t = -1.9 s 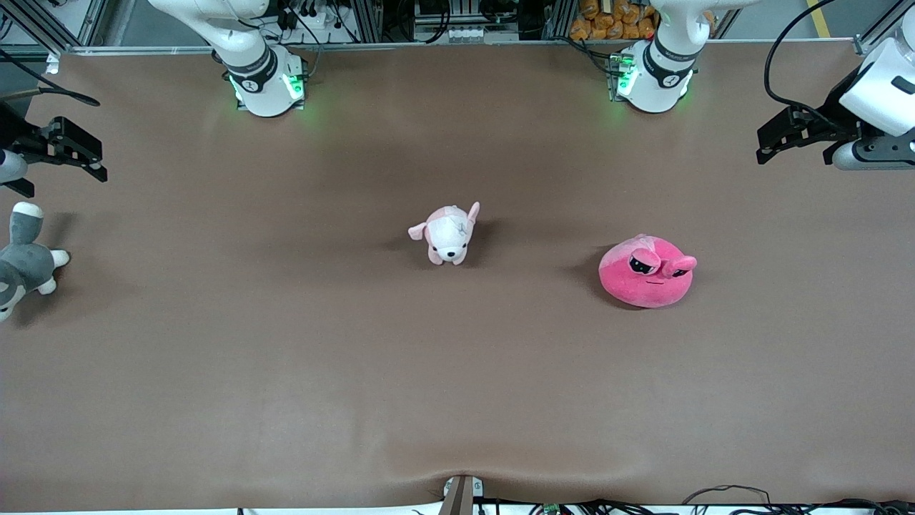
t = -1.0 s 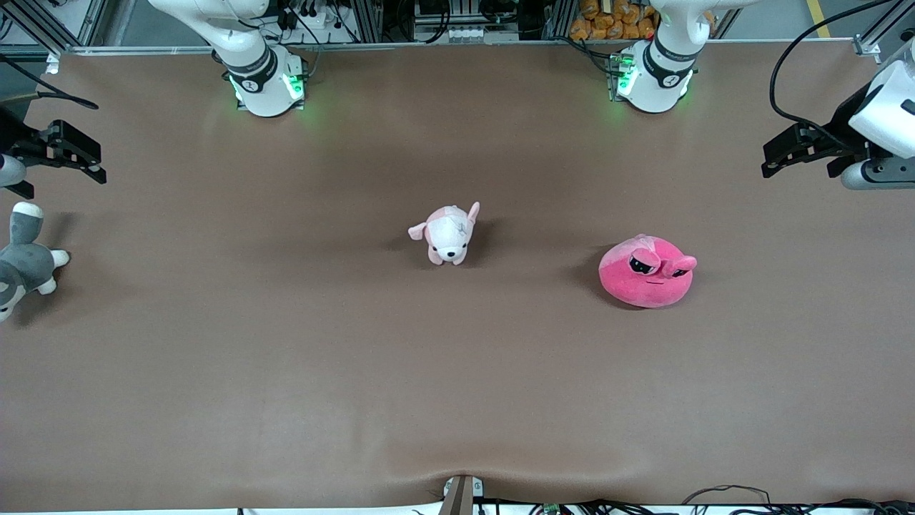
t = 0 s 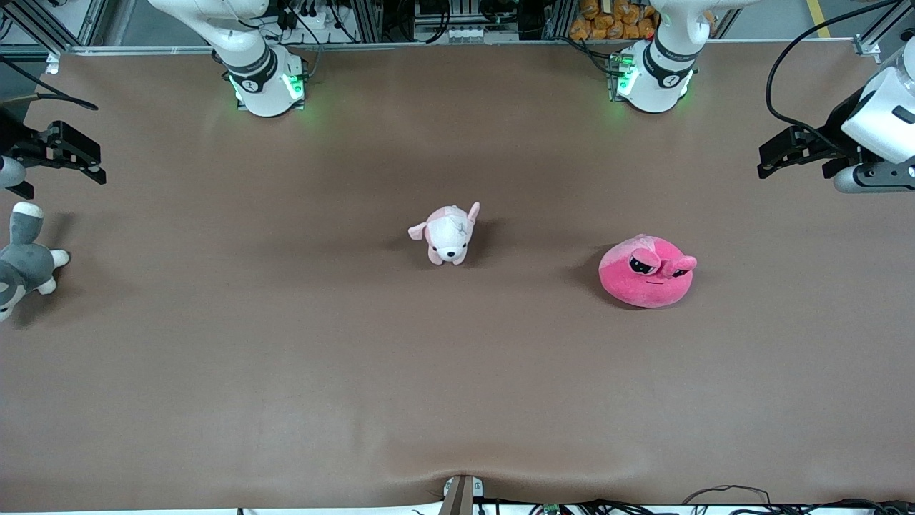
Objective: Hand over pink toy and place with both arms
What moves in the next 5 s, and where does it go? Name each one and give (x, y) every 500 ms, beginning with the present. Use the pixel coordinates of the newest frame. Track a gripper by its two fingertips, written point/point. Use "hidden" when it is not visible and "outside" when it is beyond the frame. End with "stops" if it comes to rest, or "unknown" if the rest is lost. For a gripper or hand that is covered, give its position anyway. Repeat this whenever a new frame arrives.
robot's left gripper: (765, 177)/(825, 175) (762, 177)/(822, 175) (762, 178)/(822, 176) (767, 182)/(827, 179) (767, 202)/(824, 197) (756, 238)/(805, 221) (738, 259)/(772, 228) (727, 277)/(744, 239) (713, 283)/(715, 241) (694, 283)/(694, 241) (685, 288)/(683, 249)
robot's right gripper: (34, 193)/(101, 178) (34, 193)/(101, 179) (33, 194)/(100, 180) (32, 195)/(98, 182) (31, 196)/(97, 182) (32, 196)/(97, 183) (32, 196)/(98, 183) (32, 197)/(98, 183) (23, 197)/(90, 185) (20, 211)/(85, 201) (40, 203)/(101, 208)

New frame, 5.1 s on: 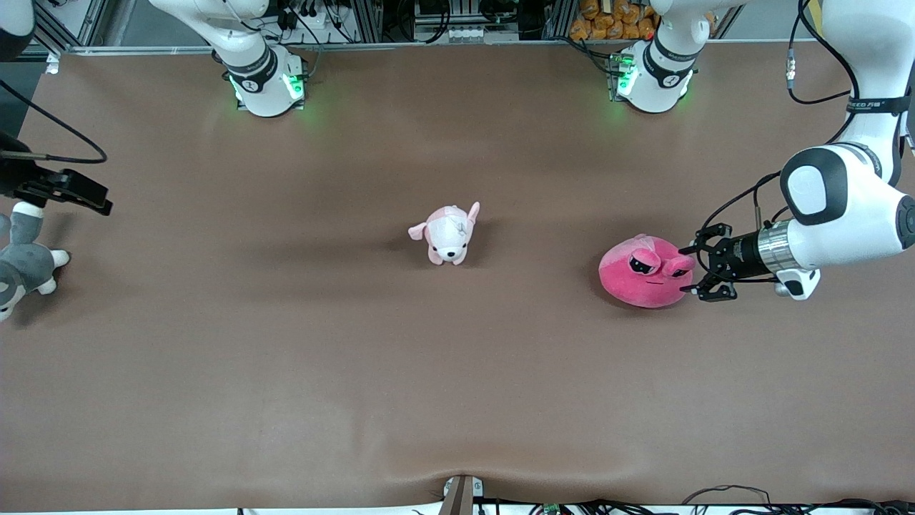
bright pink round plush toy: (646, 272) (645, 273) (645, 290) (586, 274) (527, 257) (489, 246) (453, 236) (418, 226) (355, 246) (287, 271) (218, 295)
robot's left gripper: (683, 287)/(681, 252) (673, 275)/(673, 268) (662, 276)/(662, 270) (617, 261)/(616, 254) (541, 237)/(540, 230) (459, 207)/(457, 200) (420, 196)/(418, 189) (410, 194)/(409, 187) (409, 203)/(403, 181) (457, 226)/(450, 176) (540, 246)/(547, 199)
robot's right gripper: (47, 201)/(107, 209) (71, 210)/(129, 221) (66, 220)/(123, 233) (198, 174)/(223, 216) (343, 181)/(335, 235) (400, 196)/(377, 248) (404, 209)/(389, 243) (389, 223)/(386, 230) (294, 252)/(292, 257) (194, 291)/(193, 296) (183, 294)/(183, 298)

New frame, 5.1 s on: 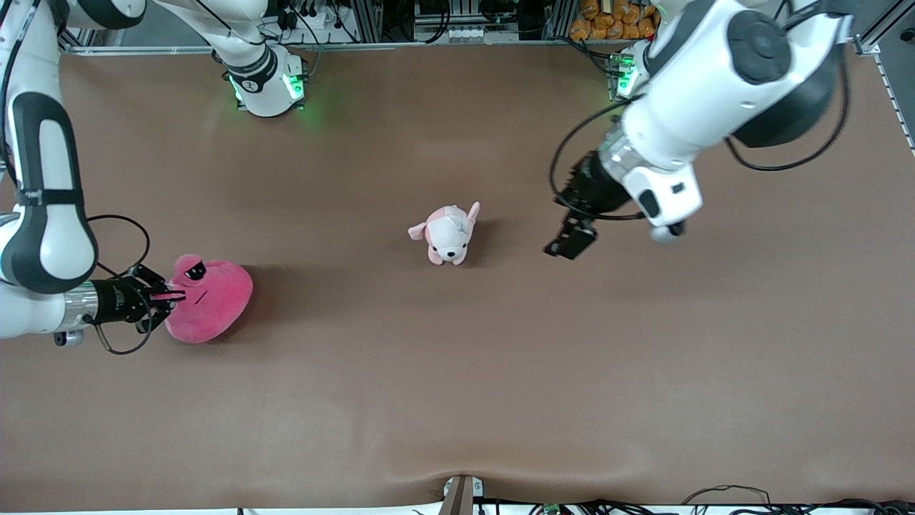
robot's left gripper: (552, 248)/(561, 201) (634, 249)/(664, 211) (707, 245)/(757, 221) (750, 229)/(810, 211) (749, 177)/(807, 160) (741, 147)/(797, 131) (747, 150)/(802, 134) (771, 165)/(829, 151) (767, 172)/(829, 164) (765, 169)/(827, 163) (761, 176)/(821, 170)
robot's right gripper: (181, 293)/(181, 297) (170, 290)/(173, 302) (134, 289)/(141, 335) (112, 255)/(153, 283) (40, 202)/(112, 196) (62, 187)/(125, 181) (57, 183)/(121, 177) (59, 183)/(124, 177) stops

